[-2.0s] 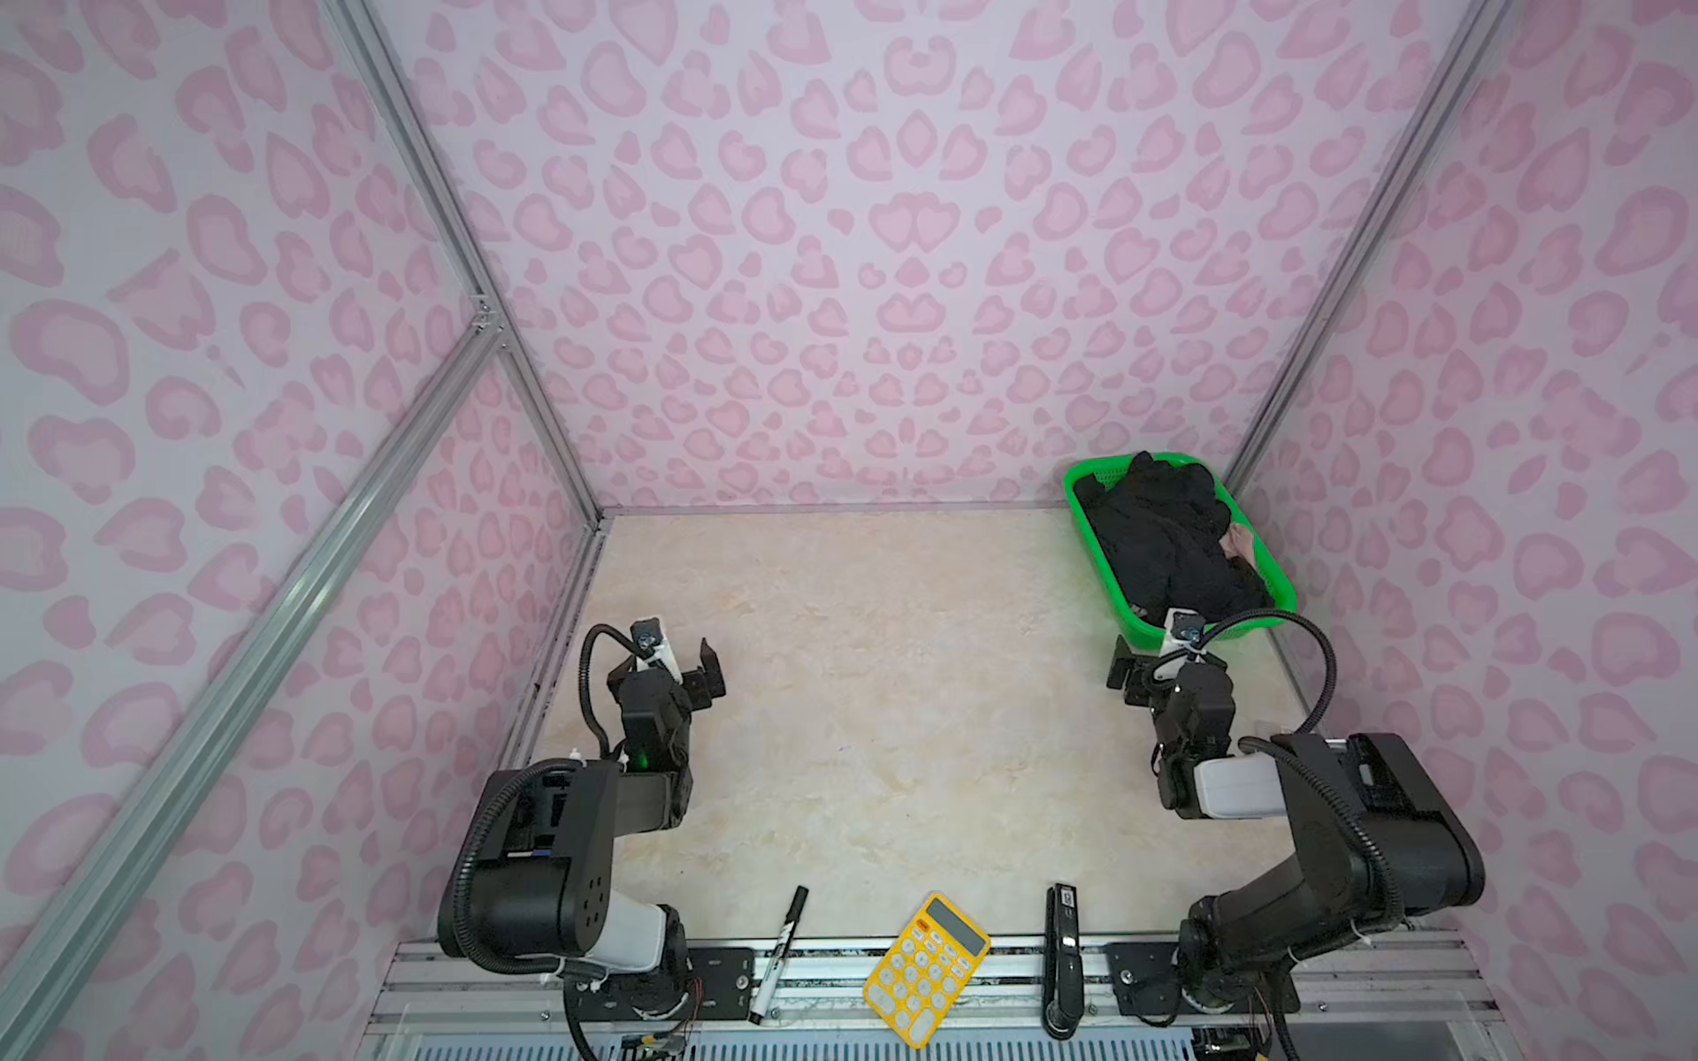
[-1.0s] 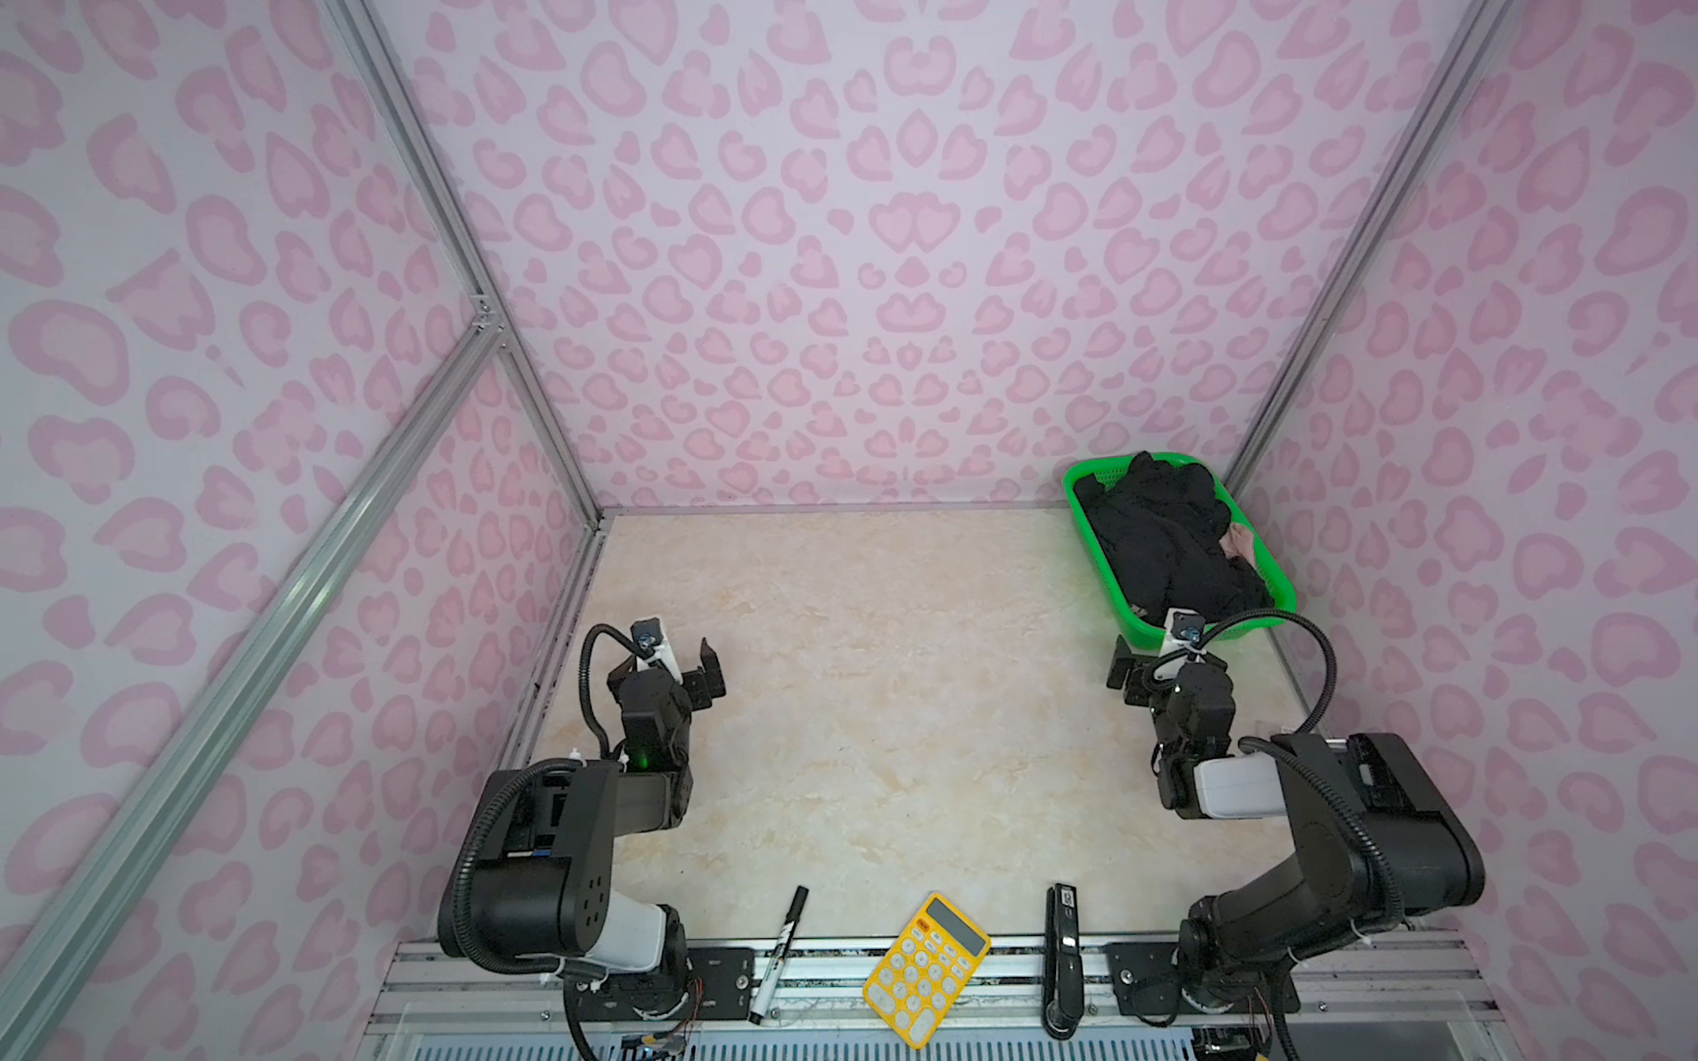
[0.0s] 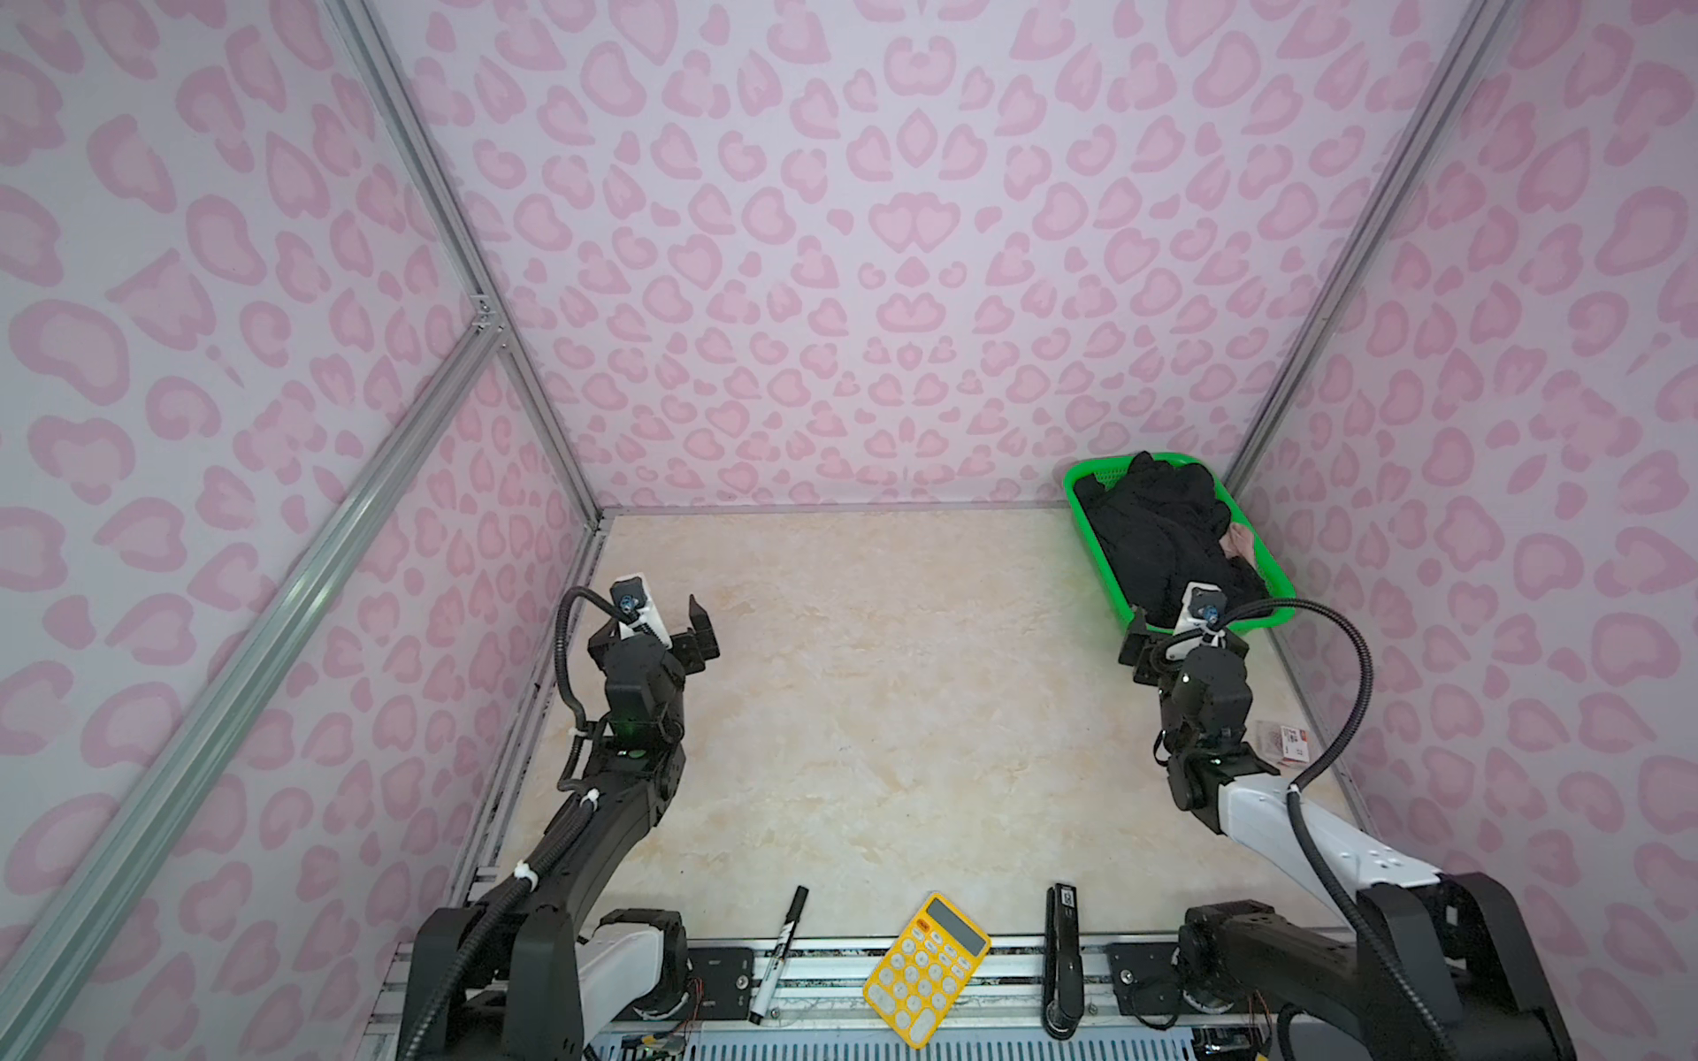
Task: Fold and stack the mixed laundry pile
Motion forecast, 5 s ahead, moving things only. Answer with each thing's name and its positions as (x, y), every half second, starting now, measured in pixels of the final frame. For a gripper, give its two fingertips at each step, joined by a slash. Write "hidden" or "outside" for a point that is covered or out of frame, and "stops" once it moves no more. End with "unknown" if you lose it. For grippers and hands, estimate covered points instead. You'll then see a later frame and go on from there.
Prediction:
pink garment: (1189, 552) hidden hidden hidden (1175, 562) (1167, 586) (1167, 586) (1167, 586) (1167, 586) (1181, 565) (1177, 552)
robot's left gripper: (624, 614)/(693, 598) (631, 561)/(708, 553) (654, 581)/(730, 583) (659, 600)/(734, 602) (671, 609)/(743, 606) (677, 610)/(748, 608) (684, 610)/(754, 609) (688, 610)/(757, 609) (687, 612)/(757, 612) (692, 614)/(760, 612) (831, 614)/(878, 625)
robot's right gripper: (1143, 608)/(1215, 620) (1169, 525)/(1229, 535) (1138, 545)/(1172, 553) (1146, 564)/(1152, 566) (1183, 500)/(1185, 500) (1156, 550)/(1165, 552) (1149, 544)/(1167, 548) (1155, 523)/(1174, 527) (1165, 533)/(1166, 534) (1209, 472)/(1211, 472) (1216, 478)/(1217, 479)

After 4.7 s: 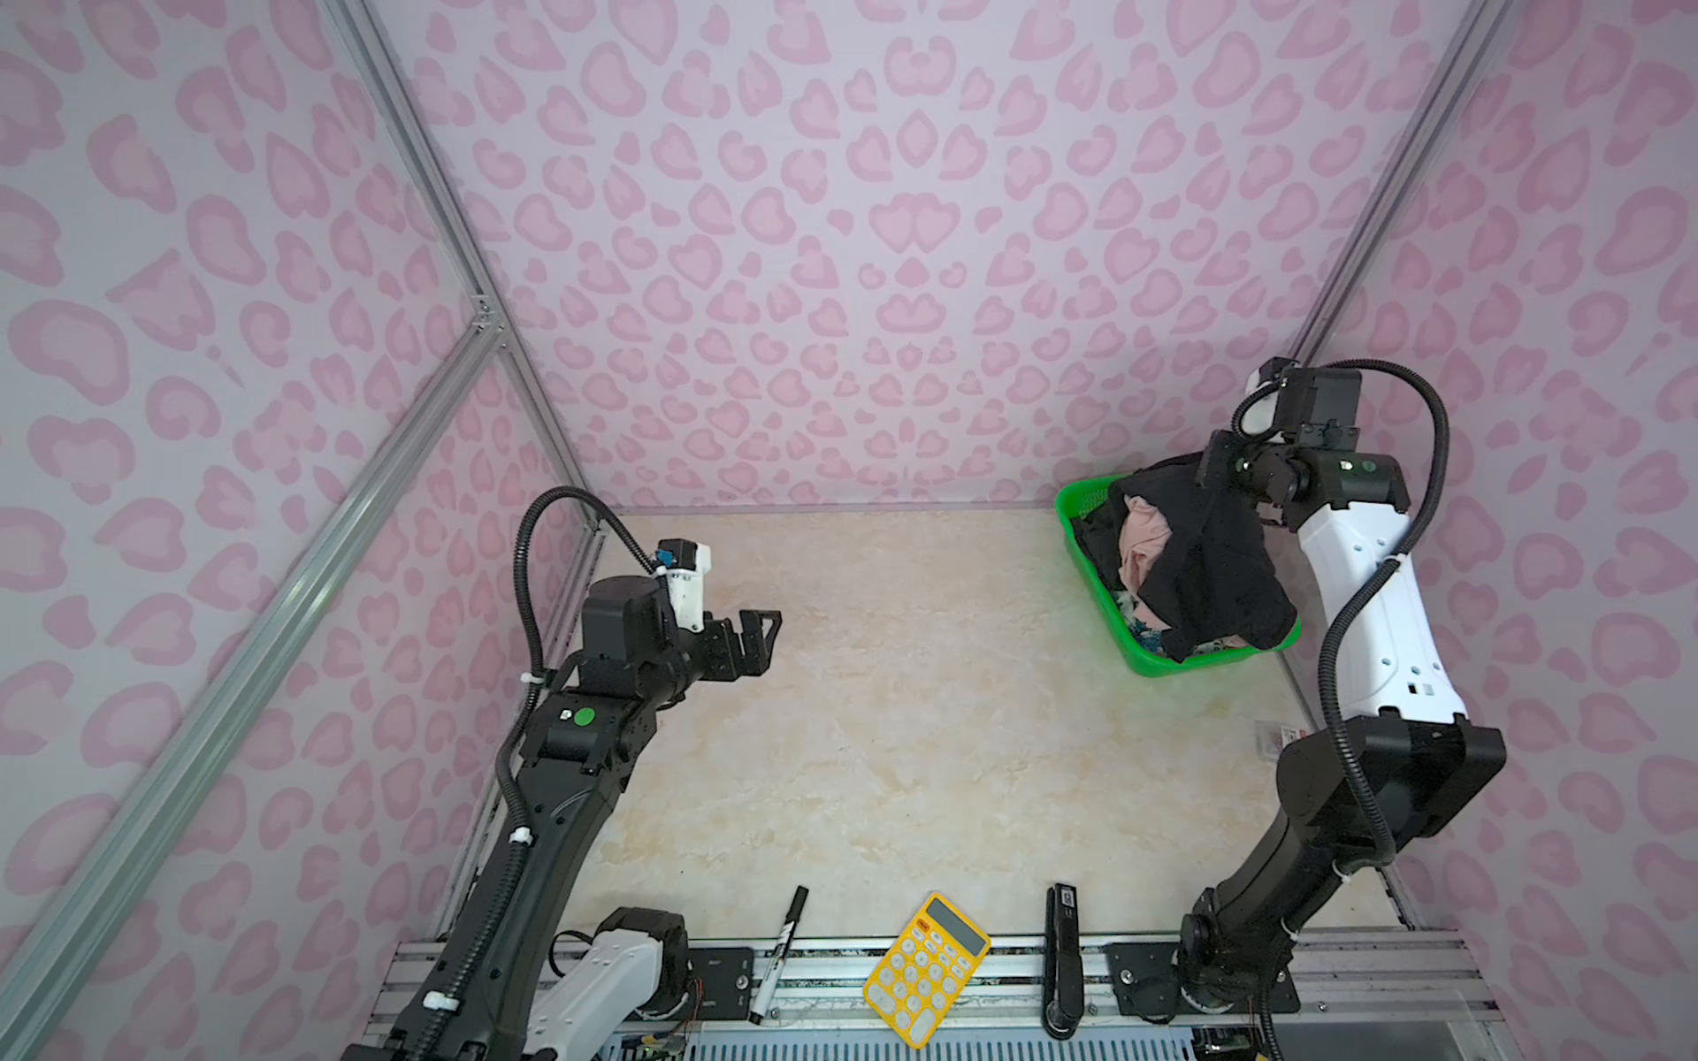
black T-shirt: (1194, 552) (1202, 544) (1195, 569) (1181, 601) (1176, 605) (1183, 602) (1187, 597) (1190, 591) (1189, 583) stops
pink garment: (1178, 554) (1176, 551) (1163, 573) (1148, 600) (1147, 601) (1151, 592) stops
robot's left gripper: (719, 617)/(782, 618) (859, 601)/(906, 614) (858, 608)/(909, 622) (837, 606)/(892, 618) (825, 613)/(882, 625) (828, 615)/(883, 626) (840, 606)/(894, 615) (838, 612)/(891, 621) (840, 615)/(892, 624) (821, 626)/(878, 640) (812, 628)/(870, 641)
robot's right gripper: (1217, 458)/(1219, 459) (1223, 441)/(1225, 442) (1199, 572)/(1206, 574) (1093, 499)/(1143, 493) (1102, 549)/(1135, 542) (1158, 519)/(1160, 519) (1205, 433)/(1207, 433) (1160, 519)/(1202, 521) (1123, 625)/(1170, 631) (1108, 628)/(1142, 635) (1174, 620)/(1176, 621)

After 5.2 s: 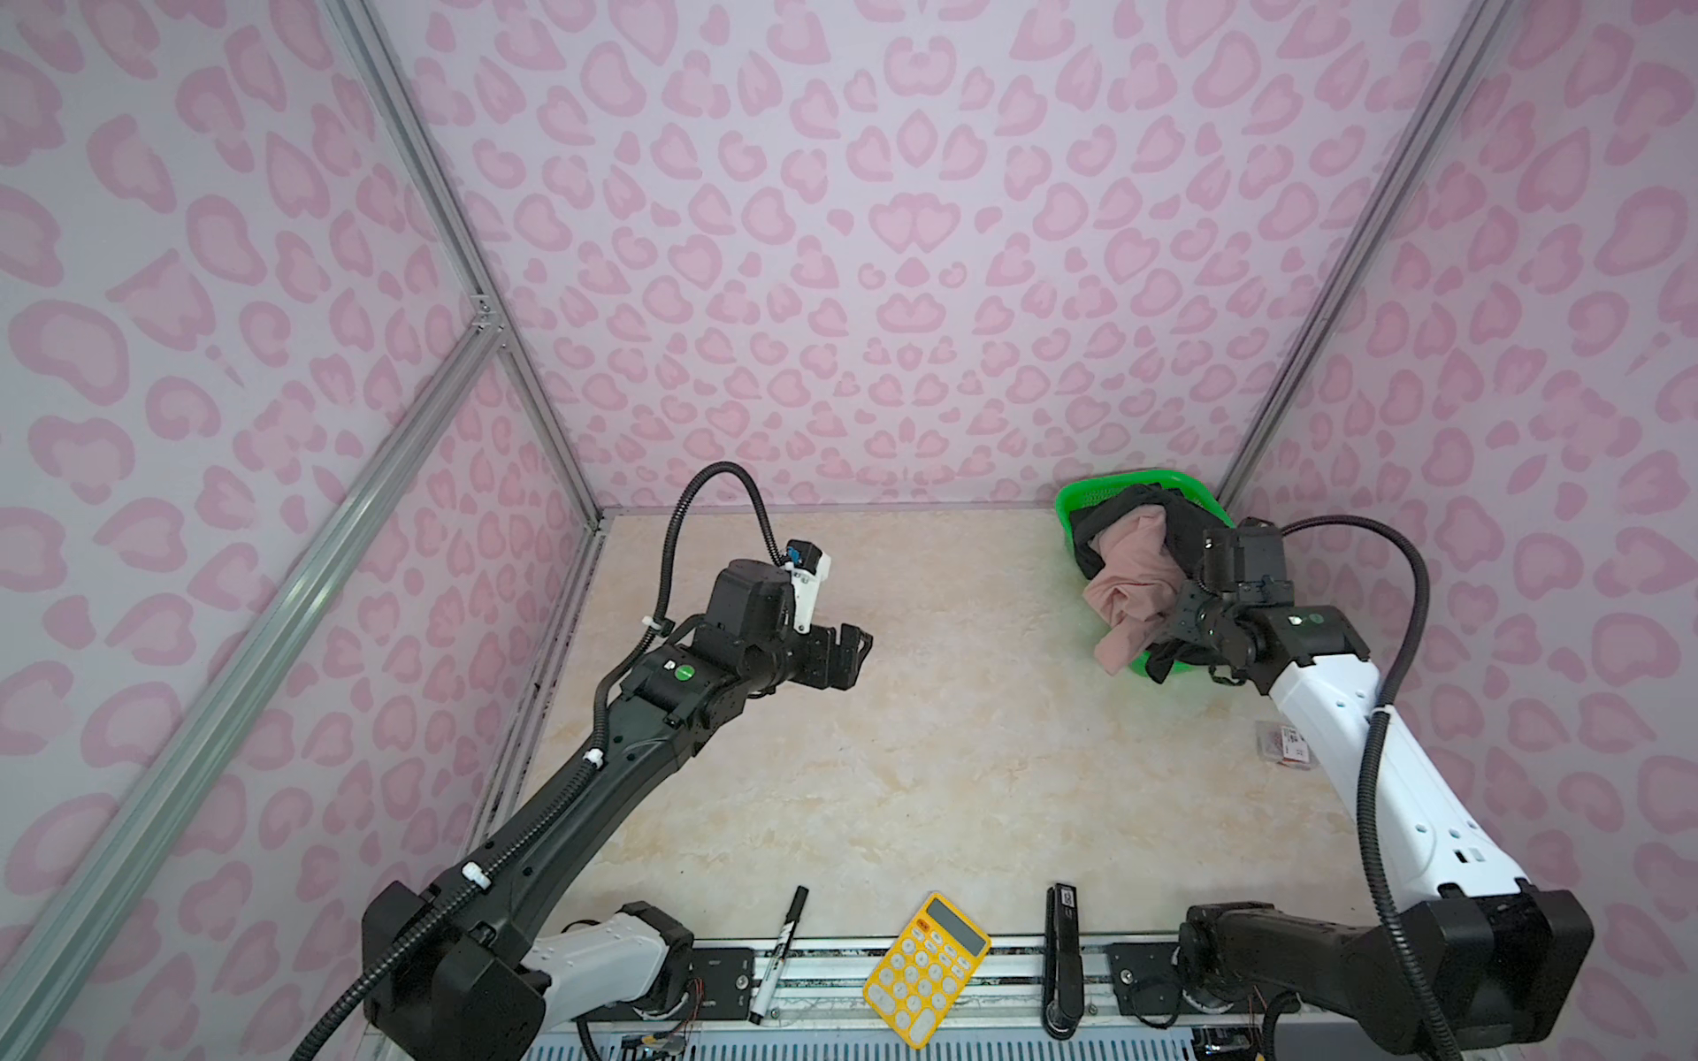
black T-shirt: (1183, 568) (1211, 503) (1265, 459) (1174, 464) (1009, 613) (998, 632) (998, 634) (936, 634) (921, 642) (919, 650) (913, 655)
pink garment: (1143, 584) (1163, 594) (1167, 599) (1167, 607) (1150, 622) (1144, 619) (1143, 616) (1173, 581) stops
robot's left gripper: (813, 628)/(871, 641) (910, 603)/(959, 621) (966, 611)/(1013, 629) (875, 597)/(929, 602) (818, 592)/(876, 598) (860, 618)/(913, 624) (903, 638)/(951, 643) (865, 637)/(867, 637) (845, 633)/(847, 632) (848, 621)/(851, 621) (804, 611)/(849, 609)
robot's right gripper: (1210, 609)/(1212, 610) (1315, 403)/(1317, 403) (1392, 264)/(1395, 265) (1211, 236)/(1213, 235) (953, 479)/(956, 478) (1097, 556)/(1151, 561) (1117, 608)/(1157, 621) (1214, 544)/(1216, 545) (1228, 507)/(1229, 508) (1186, 526)/(1231, 538) (1047, 561)/(1100, 555)

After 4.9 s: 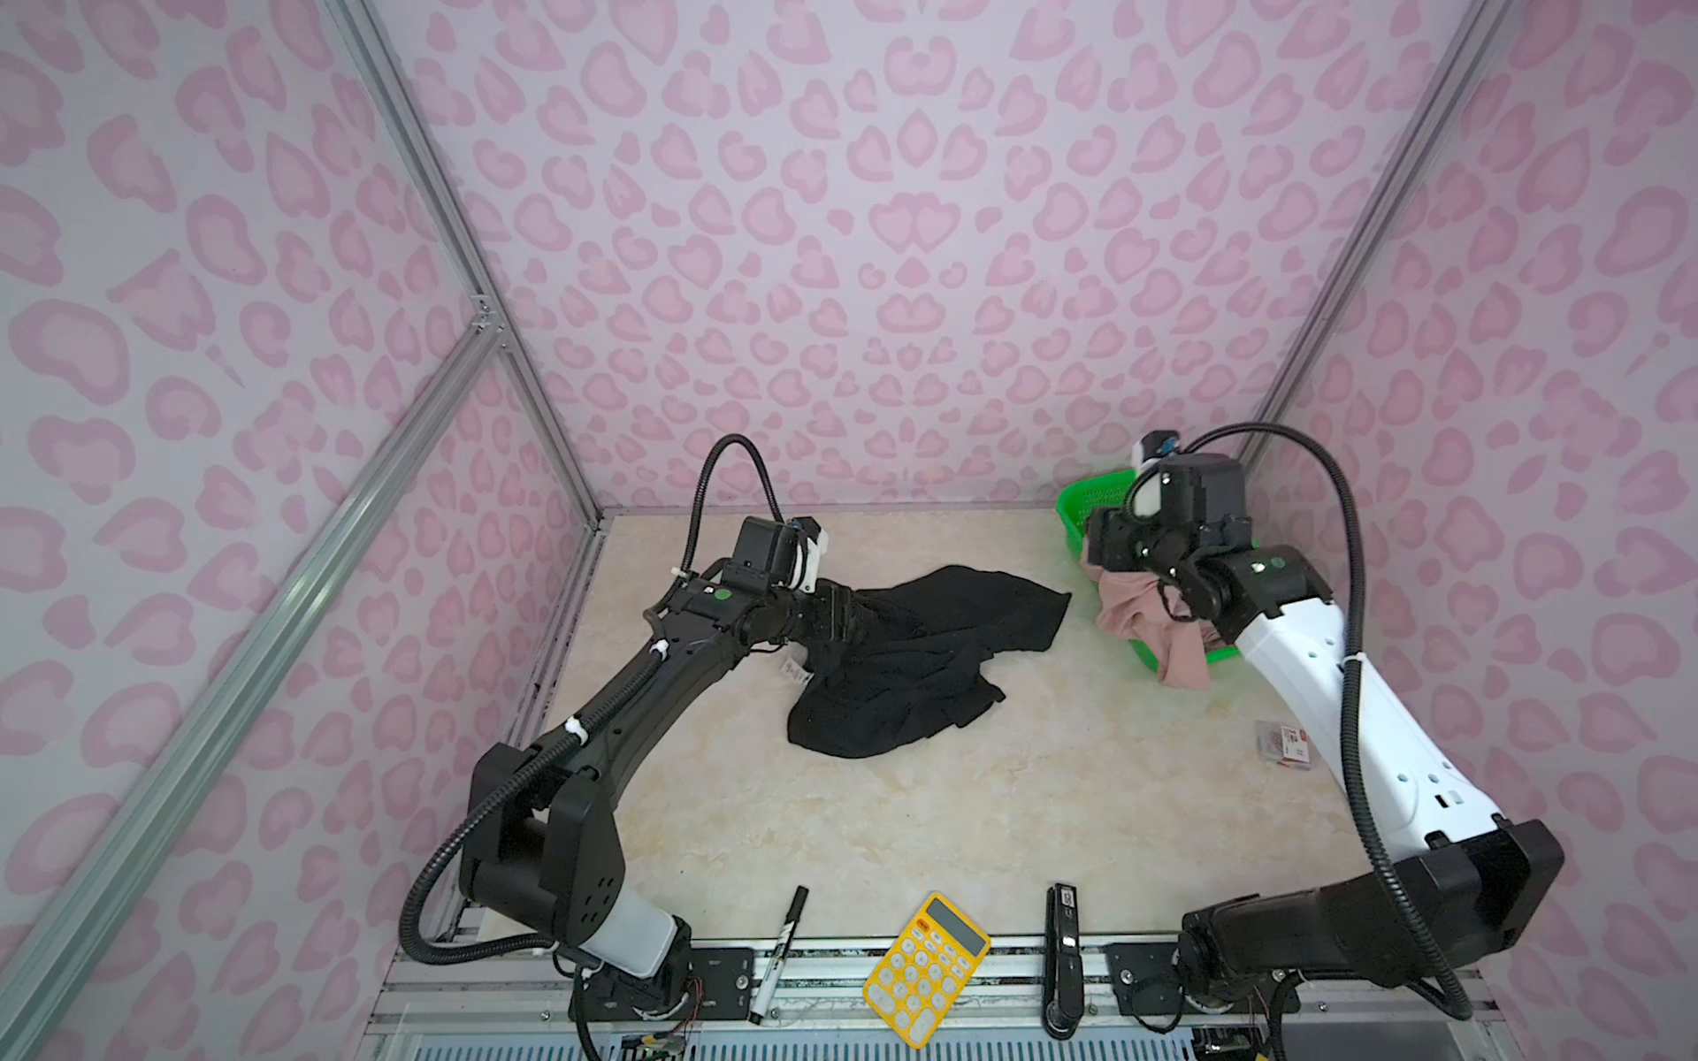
black T-shirt: (915, 655) (902, 655) (895, 653) (903, 623) (889, 597) (842, 586) (850, 539) (868, 533) (873, 542) (911, 477) (882, 553)
robot's left gripper: (818, 614)/(859, 613) (759, 698)/(801, 690) (786, 746)/(822, 739) (806, 675)/(807, 675) (753, 547)/(754, 547) (697, 486)/(698, 485) (683, 374)/(684, 373) (690, 406)/(691, 406) (720, 336)/(721, 336) (731, 371)/(732, 370) (660, 567)/(689, 548)
robot's right gripper: (1086, 527)/(1144, 526) (952, 697)/(994, 686) (961, 703)/(975, 700) (988, 607)/(990, 607) (1028, 535)/(1030, 535) (989, 498)/(990, 498) (1027, 398)/(1028, 398) (1087, 464)/(1089, 463) (1066, 376)/(1067, 375) (964, 492)/(965, 491) (803, 748)/(819, 731)

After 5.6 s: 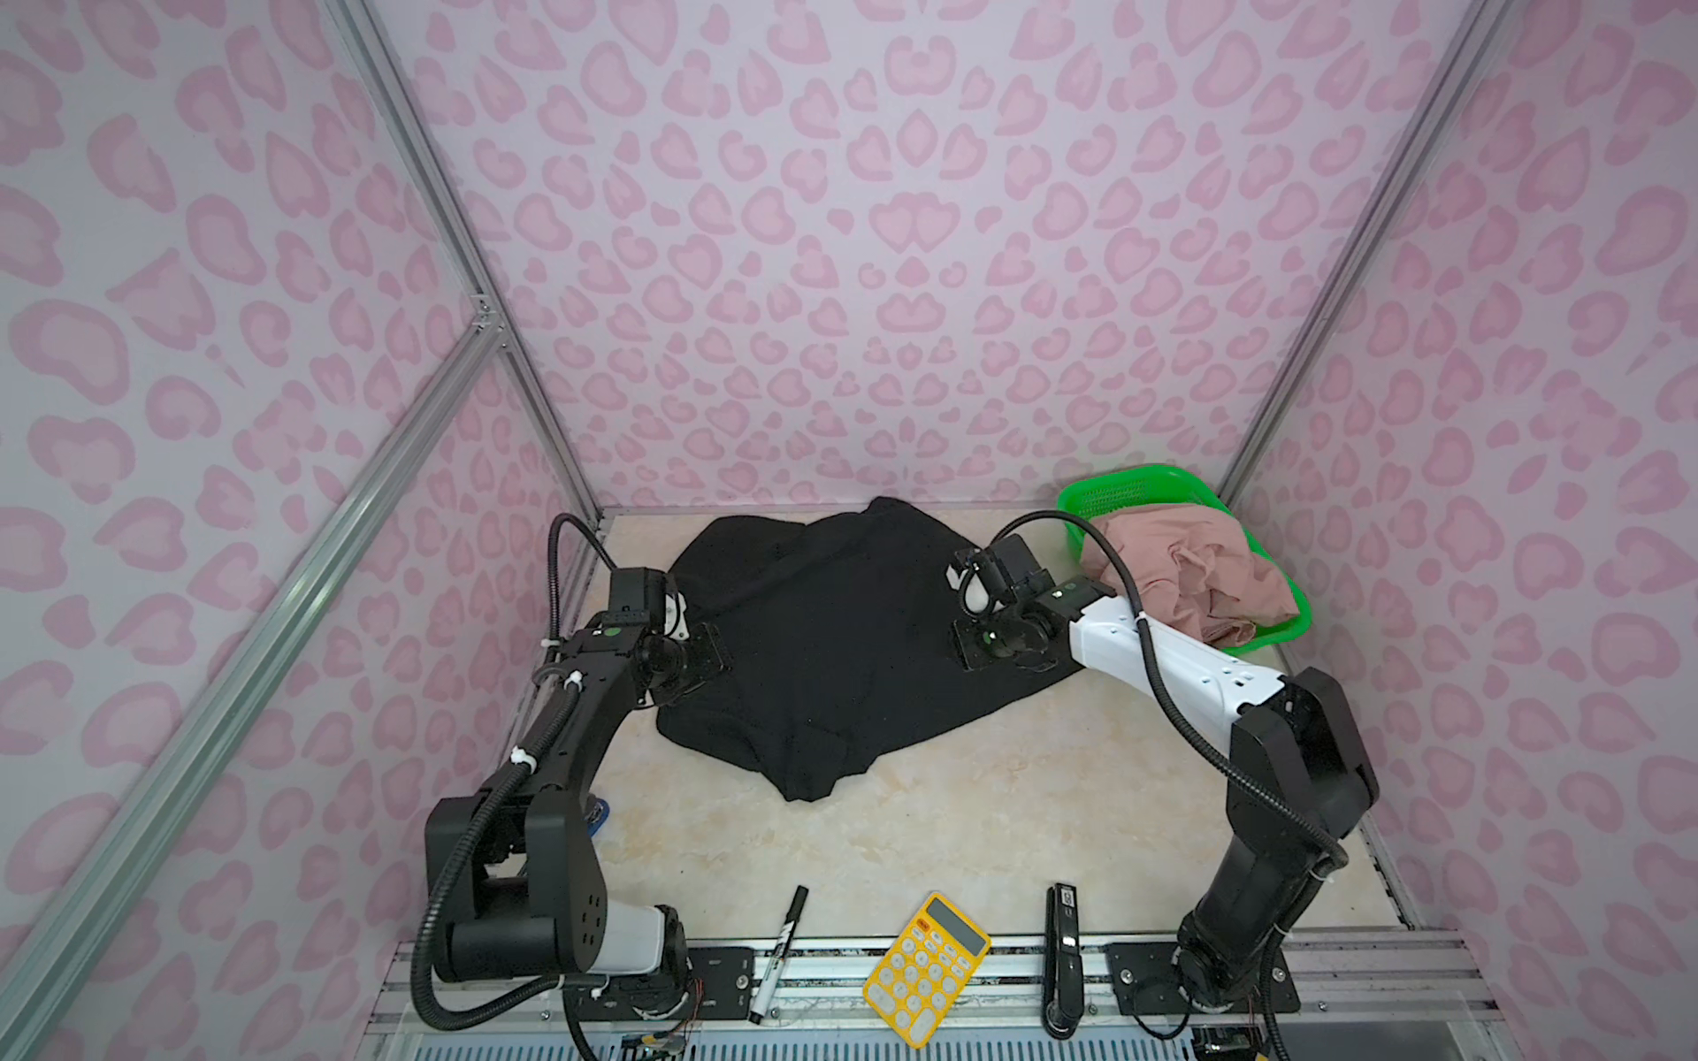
robot's left gripper: (706, 677)/(736, 659) (716, 679)/(732, 668) (715, 648)/(727, 638) (714, 609)/(741, 593) (729, 703)/(766, 692) (743, 746)/(772, 737) (751, 718)/(751, 718) (711, 682)/(711, 682) (765, 694)/(788, 688) (787, 749)/(814, 749) (808, 759)/(839, 765)
robot's right gripper: (951, 651)/(976, 644) (1006, 668)/(1025, 664) (988, 742)/(1006, 737) (1005, 728)/(1028, 728) (1054, 731)/(1086, 733) (1062, 759)/(1096, 764) (1069, 752)/(1076, 754) (1107, 737)/(1109, 737) stops

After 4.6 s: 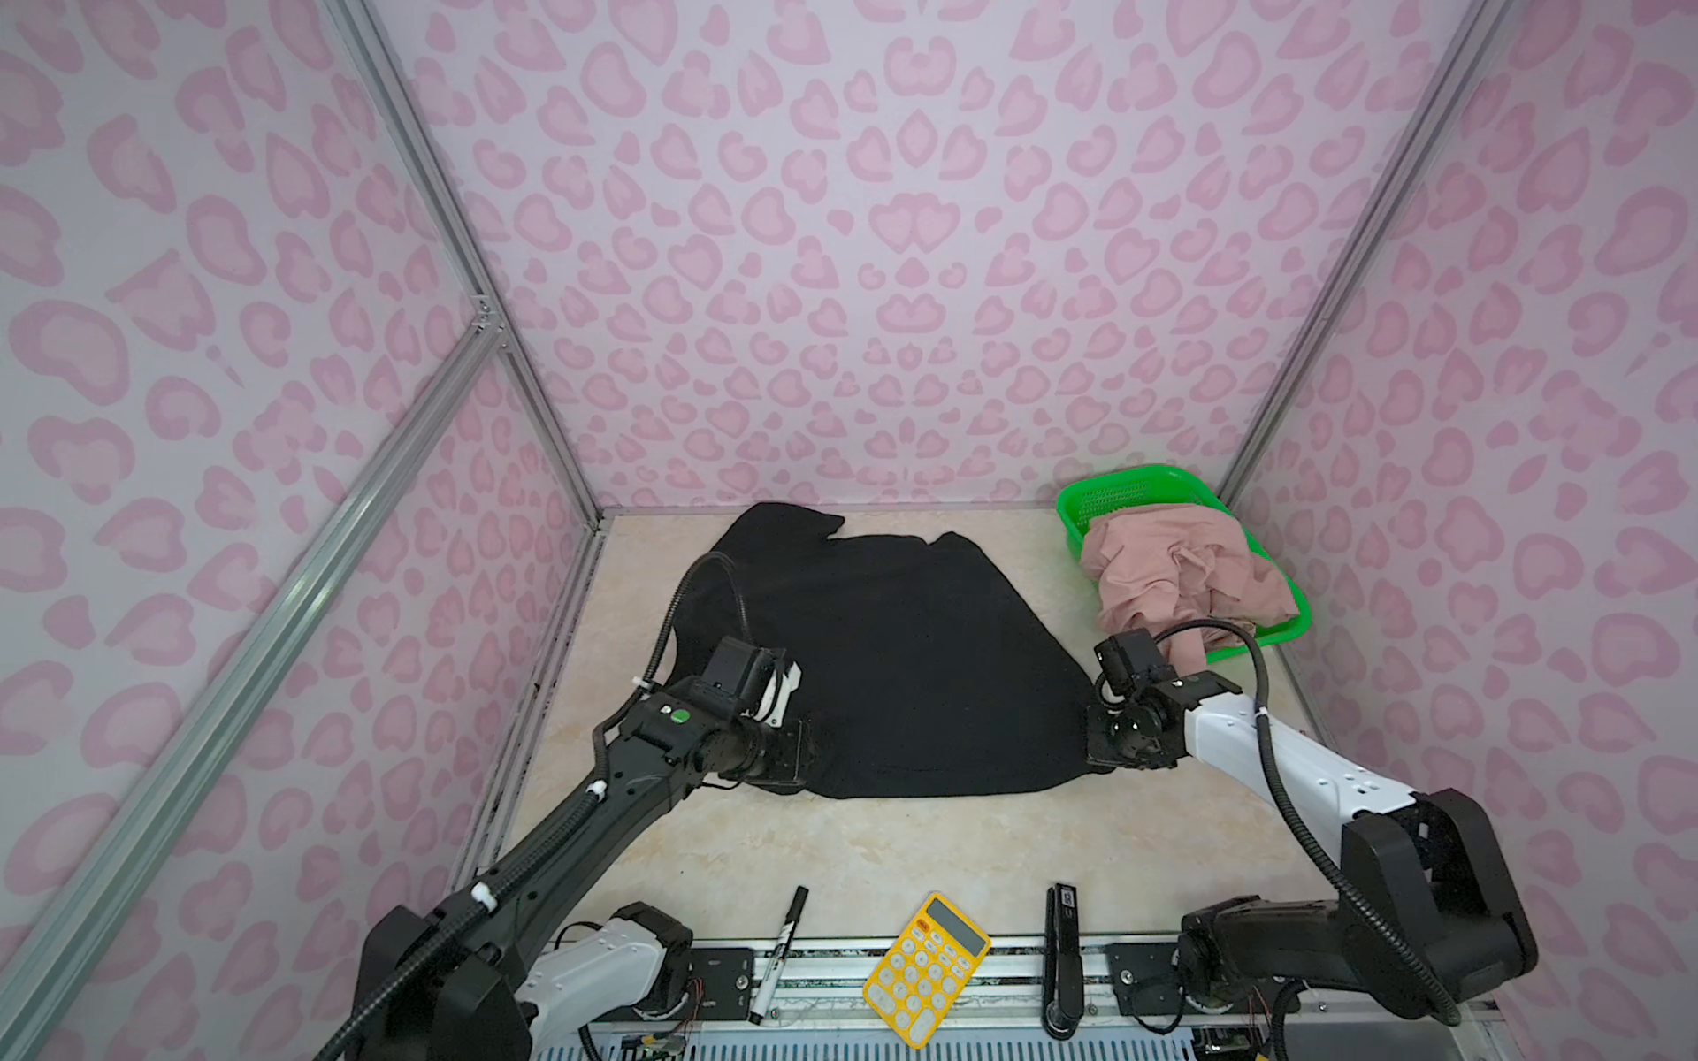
black T-shirt: (860, 663) (860, 663) (860, 663) (865, 641) (860, 622) (858, 656) (857, 674) stops
robot's left gripper: (792, 760)/(821, 761) (804, 753)/(834, 759) (808, 757)/(836, 764) (805, 715)/(806, 715) (744, 668)/(745, 668) (773, 707)/(775, 707) (840, 784)/(861, 791) (858, 841)/(894, 862) (878, 839)/(878, 839) (815, 738)/(827, 741) (866, 832)/(903, 853)
robot's right gripper: (1106, 749)/(1108, 749) (1105, 750)/(1107, 750) (1108, 753)/(1109, 753) (1112, 748)/(1113, 748) (1118, 700)/(1119, 701) (1136, 716)/(1138, 717) (1135, 729)/(1136, 729) (1133, 737)/(1135, 737) (1135, 736)/(1136, 736) (1136, 717)/(1137, 718) (1130, 732)/(1131, 732)

